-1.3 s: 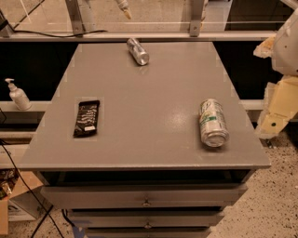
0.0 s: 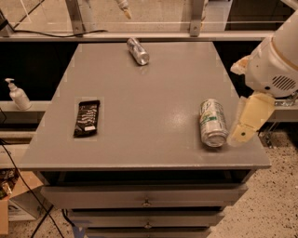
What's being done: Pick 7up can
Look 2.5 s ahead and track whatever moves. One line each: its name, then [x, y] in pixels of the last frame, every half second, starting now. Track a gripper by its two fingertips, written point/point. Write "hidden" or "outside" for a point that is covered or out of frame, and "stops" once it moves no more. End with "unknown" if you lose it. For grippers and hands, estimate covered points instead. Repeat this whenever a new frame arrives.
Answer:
robot gripper: [233, 143]/[232, 70] [224, 145]/[222, 77] [214, 147]/[212, 84] [208, 147]/[206, 93] [209, 145]/[206, 98] [209, 144]/[206, 99]

